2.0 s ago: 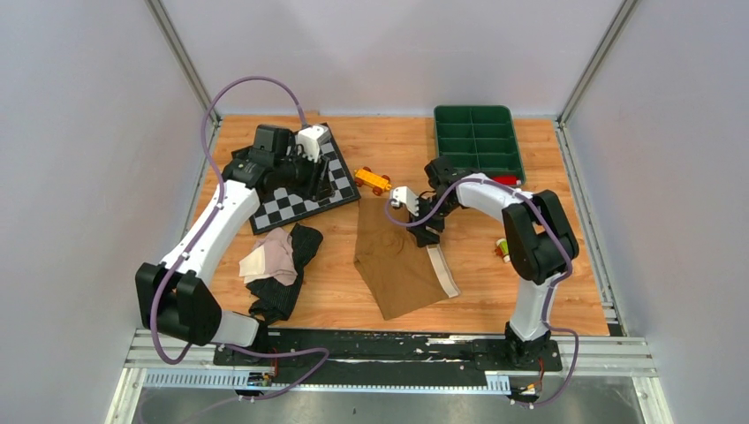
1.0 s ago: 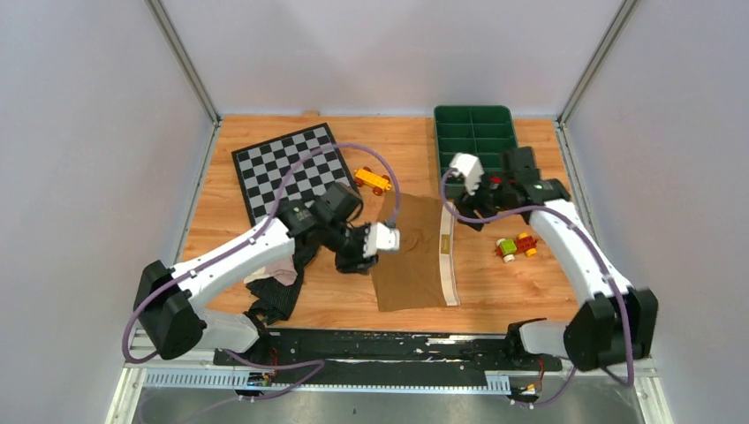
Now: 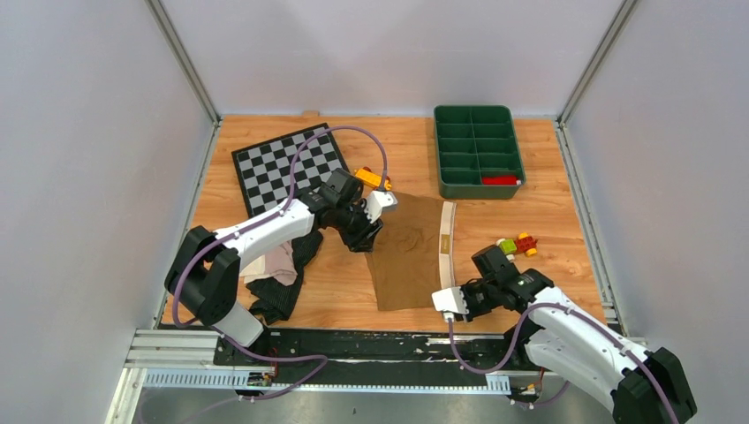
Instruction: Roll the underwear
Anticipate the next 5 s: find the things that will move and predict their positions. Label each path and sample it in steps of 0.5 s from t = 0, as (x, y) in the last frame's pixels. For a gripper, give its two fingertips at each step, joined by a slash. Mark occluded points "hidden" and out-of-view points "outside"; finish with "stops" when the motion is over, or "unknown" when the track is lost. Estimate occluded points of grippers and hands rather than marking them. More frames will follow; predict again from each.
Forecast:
robot's left gripper: (368, 242)/(373, 251) (370, 244)/(374, 253) (365, 246)/(370, 255) (359, 253)/(361, 263) (368, 293)/(364, 303) (380, 310)/(375, 320) (380, 309)/(377, 316) (386, 304)/(382, 313) (385, 304)/(382, 313) (382, 306)/(382, 306) (378, 289)/(378, 289)

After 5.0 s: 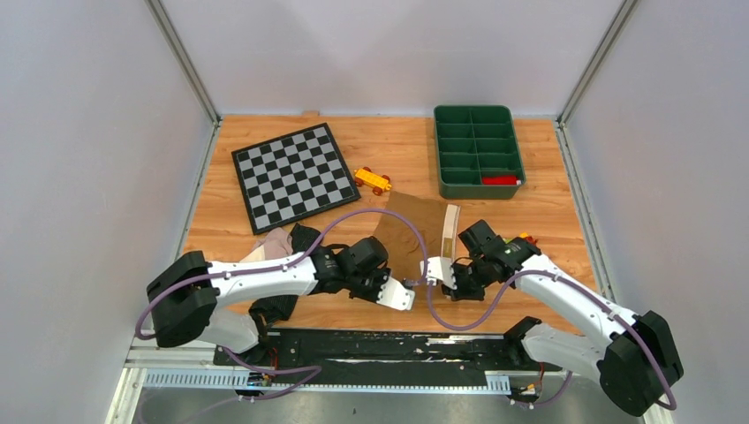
brown underwear with cream waistband: (414, 246) (419, 240) (416, 239) (419, 236) (420, 231) (421, 229) (420, 226) (421, 224) (422, 222) stops
robot's left gripper: (378, 289)/(378, 289) (380, 275)/(380, 275) (385, 243)/(385, 243) (404, 202)/(404, 202) (407, 188)/(407, 188) (410, 189)/(410, 189) (408, 192)/(408, 192) (409, 192)/(409, 192) (412, 186)/(412, 186) stops
robot's right gripper: (452, 300)/(452, 298) (454, 294)/(454, 293) (454, 279)/(454, 277) (459, 241)/(459, 239) (460, 220)/(460, 219) (458, 215)/(458, 214) (460, 217)/(460, 216) (460, 215)/(460, 214) (460, 207)/(461, 206) stops

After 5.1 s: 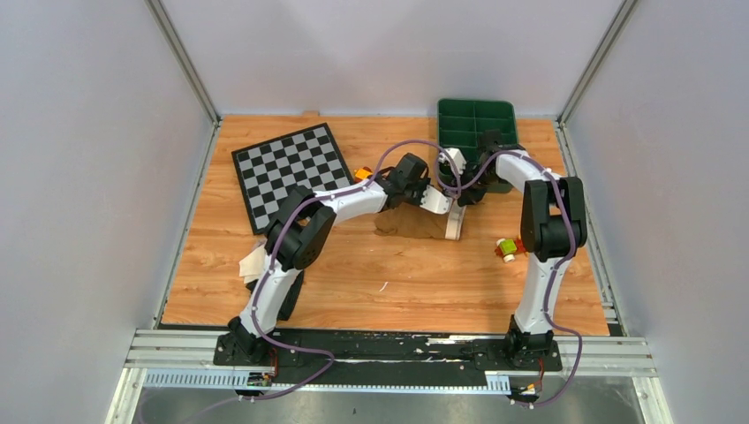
brown underwear with cream waistband: (421, 218) (419, 222) (411, 237) (410, 250) (407, 243) (402, 239) (397, 243) (396, 241) (396, 229) stops
robot's left gripper: (412, 185)/(412, 185) (405, 199)/(405, 199) (392, 219)/(392, 219) (392, 216)/(392, 216) (388, 202)/(388, 202) (381, 195)/(381, 195) (377, 208)/(377, 208) (374, 202)/(374, 202) (377, 184)/(377, 184) stops
robot's right gripper: (459, 204)/(460, 204) (457, 206)/(457, 205) (449, 225)/(449, 224) (451, 240)/(451, 239) (448, 222)/(448, 221) (444, 219)/(444, 218) (434, 230)/(434, 229) (432, 227)/(432, 226) (432, 212)/(432, 212) (438, 213)/(438, 212) (438, 217)/(438, 217)

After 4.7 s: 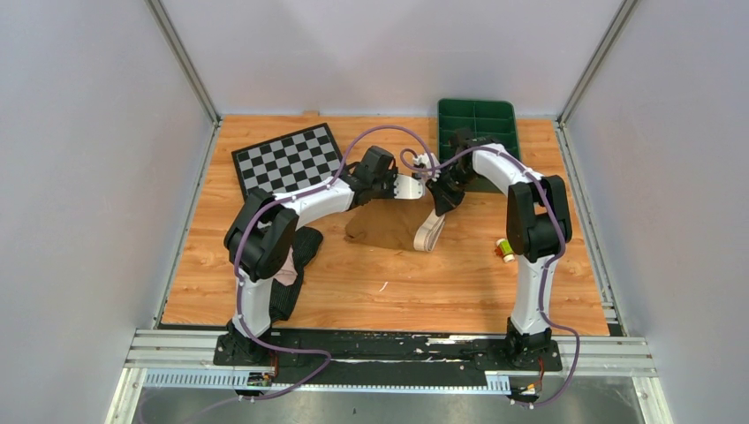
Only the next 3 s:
robot's left gripper: (381, 182)/(381, 182) (381, 185)/(381, 185) (377, 191)/(377, 191) (372, 185)/(374, 195) (416, 229)/(417, 234) (416, 242)/(416, 246) (421, 233)/(421, 236)

